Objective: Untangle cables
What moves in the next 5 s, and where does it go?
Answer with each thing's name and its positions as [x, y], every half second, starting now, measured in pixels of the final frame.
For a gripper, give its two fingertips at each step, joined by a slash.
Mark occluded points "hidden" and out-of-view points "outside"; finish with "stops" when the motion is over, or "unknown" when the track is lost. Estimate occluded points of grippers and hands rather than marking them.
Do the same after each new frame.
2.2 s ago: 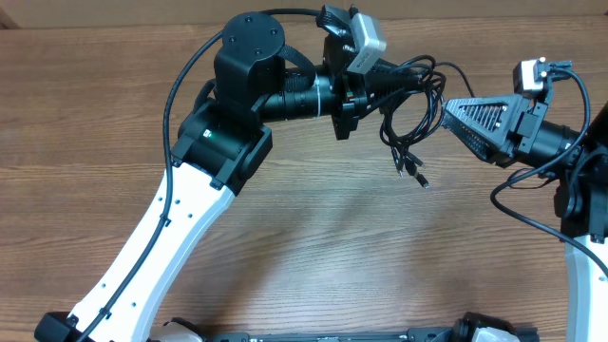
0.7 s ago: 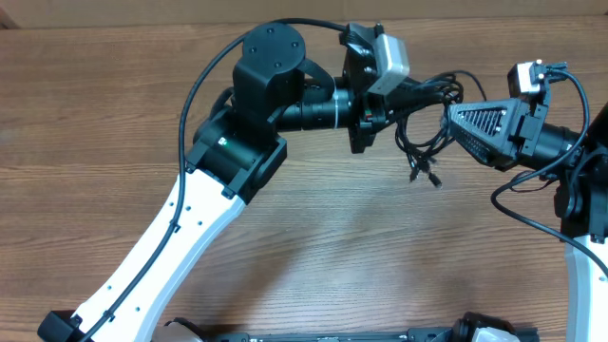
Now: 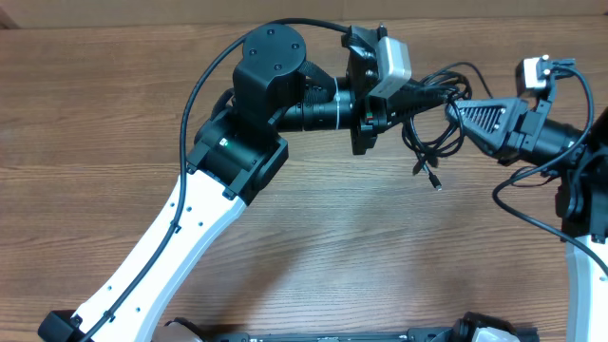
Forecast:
tangled black cables: [440, 116] [448, 120] [454, 128] [438, 123] [422, 118] [407, 114] [400, 112] [392, 110] [411, 121] [436, 145] [435, 149]
robot's left gripper: [441, 101]/[441, 101] [438, 126]/[438, 127] [444, 157]/[444, 157] [432, 155]/[432, 155] [412, 98]/[412, 98] [404, 72]/[404, 72] [386, 46]/[387, 46] [395, 49]/[395, 49] [419, 61]/[419, 61] [446, 87]/[446, 87] [415, 74]/[425, 73]
robot's right gripper: [444, 103]/[444, 103] [485, 61]/[485, 61] [486, 48]/[486, 48] [484, 35]/[472, 66] [476, 48]/[464, 83] [450, 98]/[464, 137] [446, 125]/[478, 145] [433, 161]/[474, 160] [429, 158]/[465, 155] [421, 150]/[442, 147] [432, 151]/[432, 151]

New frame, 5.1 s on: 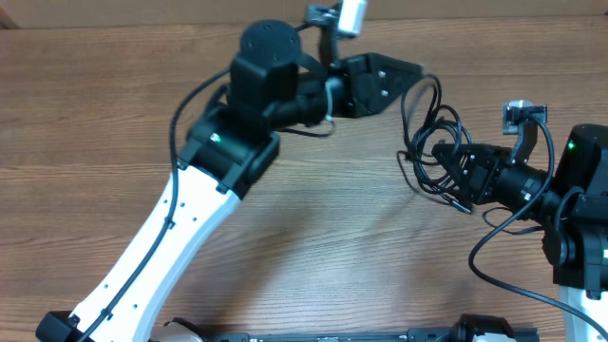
tangled black cables: [435, 149] [444, 145] [446, 143] [438, 146] [429, 141] [419, 129] [412, 120] [413, 139] [409, 126] [405, 100] [401, 86]
robot's left gripper: [399, 73]/[414, 71] [372, 96]/[395, 96] [407, 150]/[423, 181] [404, 132]/[421, 170] [411, 140]/[411, 140] [379, 94]/[379, 94] [356, 36]/[357, 37] [323, 59]/[357, 91] [316, 96]/[363, 130] [325, 121]/[374, 140] [338, 145]/[384, 134]
robot's right gripper: [433, 152]/[434, 152] [444, 148]/[444, 148] [438, 143]/[438, 143] [422, 150]/[422, 150] [421, 151]/[421, 151] [420, 151]/[420, 151] [415, 161]/[415, 161] [415, 160]/[415, 160] [415, 142]/[415, 142] [417, 123]/[417, 123] [414, 118]/[414, 118]

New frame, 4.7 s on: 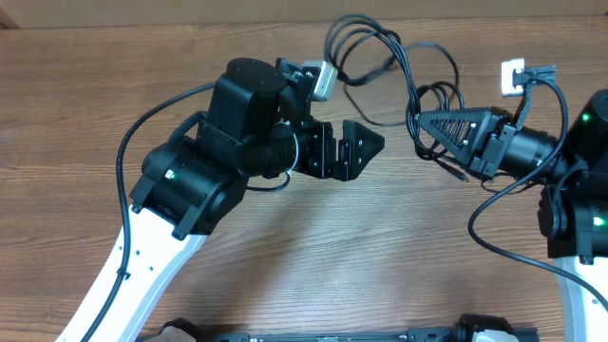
robot's left gripper: [335, 135]/[382, 142] [345, 144]/[388, 125] [372, 154]/[413, 137] [383, 143]/[419, 124] [402, 139]/[419, 130] [409, 141]/[426, 133] [411, 139]/[421, 133] [416, 137]/[418, 136] [414, 134]/[414, 134] [402, 119]/[402, 118] [388, 104]/[388, 104]
robot's right gripper: [415, 115]/[415, 115] [414, 120]/[414, 120] [413, 121]/[413, 121] [413, 123]/[413, 123] [412, 127]/[412, 127] [412, 128]/[412, 128] [413, 125]/[413, 125] [413, 123]/[413, 123] [413, 124]/[413, 124] [412, 128]/[412, 128] [411, 131]/[411, 131]

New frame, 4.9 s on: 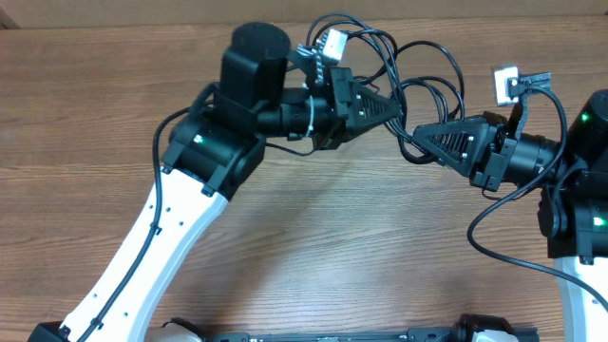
tangled black cables: [401, 87] [394, 94] [388, 100] [386, 102] [387, 104] [376, 106] [386, 135] [389, 120] [398, 113] stops
robot's left gripper: [393, 106]/[393, 106] [372, 99]/[372, 99] [366, 98]/[366, 98] [363, 91]/[364, 91] [361, 90]/[361, 90] [339, 85]/[343, 71] [339, 93]/[346, 85] [346, 138]/[370, 126] [359, 158]/[391, 121] [387, 153]/[408, 110] [398, 144]/[415, 105]
robot's right gripper: [411, 130]/[411, 130] [410, 133]/[410, 133] [410, 133]/[410, 133] [410, 133]/[410, 133] [412, 130]/[412, 130] [413, 128]/[413, 128] [414, 125]/[414, 125] [420, 106]/[420, 106] [426, 89]/[426, 88] [429, 79]/[429, 79] [427, 84]/[427, 84]

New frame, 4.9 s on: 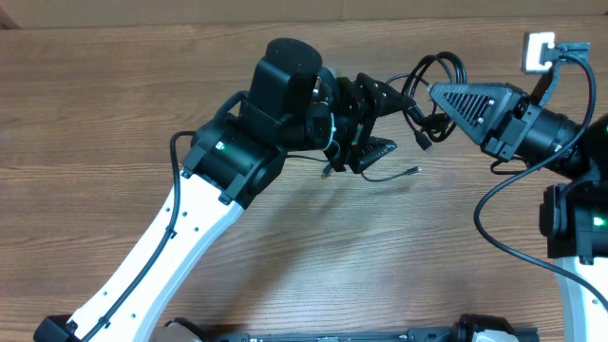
tangled black cables: [401, 111] [402, 113] [402, 114] [401, 116] [399, 112] [397, 107] [394, 103] [389, 101] [386, 111] [404, 136] [416, 148]
robot's left gripper: [396, 142]/[413, 103] [411, 142]/[426, 109] [413, 140]/[425, 111] [418, 127]/[420, 123] [415, 121]/[415, 121] [399, 104]/[399, 103] [395, 102]/[396, 101] [391, 100]/[391, 100] [382, 104]/[390, 95] [367, 125]/[399, 116] [339, 140]/[378, 142]
robot's right gripper: [427, 83]/[427, 83] [426, 87]/[426, 86] [424, 91]/[424, 91] [423, 94]/[423, 94] [422, 95]/[422, 95] [420, 100]/[420, 100] [421, 96]/[421, 96] stops

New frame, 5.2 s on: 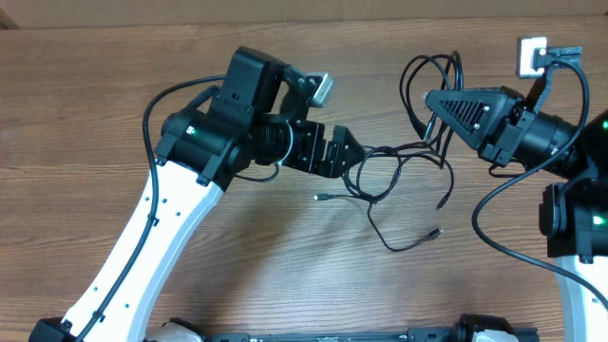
tangled black cables: [416, 147] [417, 138] [422, 127] [427, 124] [434, 127] [438, 130] [423, 134] [387, 146] [350, 164] [340, 174] [353, 171]
robot's left gripper: [318, 145]/[361, 155] [302, 150]/[349, 166] [321, 162]/[368, 182] [328, 152]/[374, 168] [354, 159]/[387, 171] [374, 167]/[374, 167] [373, 159]/[373, 159] [344, 121]/[344, 121] [336, 117]/[336, 117] [359, 105]/[359, 105] [374, 80]/[374, 80]
robot's right gripper: [424, 90]/[424, 90] [429, 78]/[429, 78] [440, 61]/[440, 61] [444, 57]/[444, 57] [451, 48]/[451, 48] [451, 48]/[451, 48] [436, 66]/[436, 66] [416, 97]/[420, 110] [413, 103]/[428, 125] [405, 132]/[431, 130] [398, 165]/[411, 135]

